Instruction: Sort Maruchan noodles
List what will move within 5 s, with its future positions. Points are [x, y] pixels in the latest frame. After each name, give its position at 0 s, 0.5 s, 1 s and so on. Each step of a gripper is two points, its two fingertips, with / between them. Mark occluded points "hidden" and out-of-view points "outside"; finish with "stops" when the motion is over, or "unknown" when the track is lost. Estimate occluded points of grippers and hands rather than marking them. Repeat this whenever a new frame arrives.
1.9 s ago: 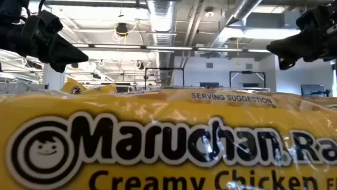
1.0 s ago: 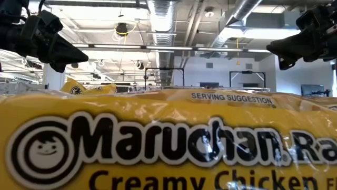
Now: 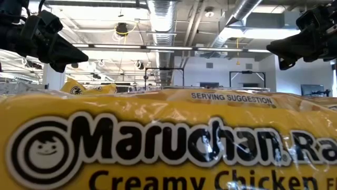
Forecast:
robot's right gripper: [271, 46]/[267, 50] [271, 47]/[267, 50] [271, 47]/[267, 50] [271, 47]/[267, 50] [271, 47]/[267, 50] [271, 46]/[266, 50] [271, 27]/[266, 32] outside outside outside outside

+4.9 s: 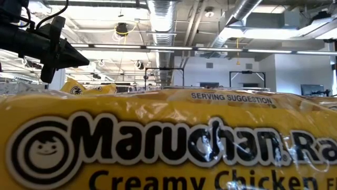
red noodle packet: hidden hidden hidden hidden hidden hidden hidden hidden hidden [179, 93] [174, 74]
yellow Creamy Chicken ramen packet: [176, 144] [176, 144] [176, 144] [176, 144] [176, 144] [176, 144] [175, 143] [173, 143] [170, 144] stops
robot's right gripper: outside outside outside [174, 11]/[175, 25] [169, 50]/[170, 61] [180, 81]/[179, 90] [184, 98]/[182, 103] [185, 104]/[183, 107] [186, 106]/[186, 106] [181, 85]/[181, 85] [172, 60]/[172, 60]

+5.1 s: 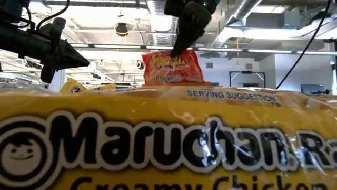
red noodle packet: [173, 69] [175, 64] [176, 64] [175, 71] [173, 77] [173, 85] [172, 92] hidden hidden hidden hidden
robot's right gripper: [171, 55]/[171, 55] [174, 54]/[174, 54] [177, 55]/[177, 55] [178, 57]/[178, 57] [172, 74]/[172, 74] [175, 80]/[175, 80] [173, 87]/[173, 87] [173, 89]/[173, 89] [173, 90]/[173, 89] [171, 83]/[172, 82] [160, 57]/[162, 55]

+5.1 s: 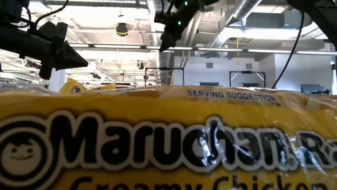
robot's left gripper: [88, 62]/[88, 62] [86, 39]/[89, 36] outside outside [103, 20]/[102, 13] [103, 39]/[99, 33] [102, 59]/[98, 55] [90, 78]/[84, 73] [85, 97]/[78, 94] [82, 107]/[75, 104] [78, 108]/[78, 108]
robot's right gripper: [159, 51]/[161, 49] [158, 28]/[161, 27] outside outside outside outside stops

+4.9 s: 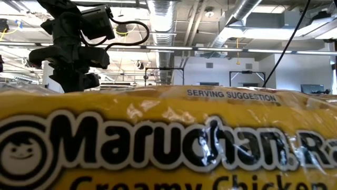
yellow Maruchan noodle packet: hidden hidden [98, 89] [106, 73] [119, 55] [124, 53] [123, 65] [122, 79] [120, 94] hidden hidden
robot's left gripper: [78, 108]/[78, 108] [84, 93]/[84, 93] [100, 77]/[100, 77] [108, 58]/[108, 58] [124, 33]/[124, 33] [124, 39]/[124, 39] [125, 58]/[125, 58] [127, 79]/[127, 79] [125, 87]/[125, 87] [123, 88]/[124, 88] [124, 79]/[126, 79]
robot's right gripper: outside outside outside outside outside outside [170, 11]/[173, 10] [178, 22]/[180, 20] [181, 25]/[183, 23] [181, 25]/[183, 23] [184, 20]/[186, 18]

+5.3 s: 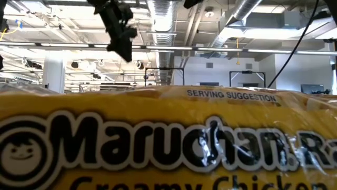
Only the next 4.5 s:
red, yellow and green noodle packet: hidden hidden hidden hidden hidden hidden hidden hidden [268, 77] [226, 56]
robot's left gripper: [130, 60]/[131, 60] [126, 34]/[127, 33] [124, 29]/[125, 27] [127, 26]/[127, 24] stops
robot's right gripper: [184, 7]/[187, 9] [203, 15]/[206, 18] [225, 15]/[229, 21] [265, 46]/[269, 50] [283, 87]/[283, 85] [286, 114]/[288, 109] [287, 119]/[289, 117] [282, 105]/[282, 105] [258, 61]/[258, 61] [225, 48]/[225, 48]

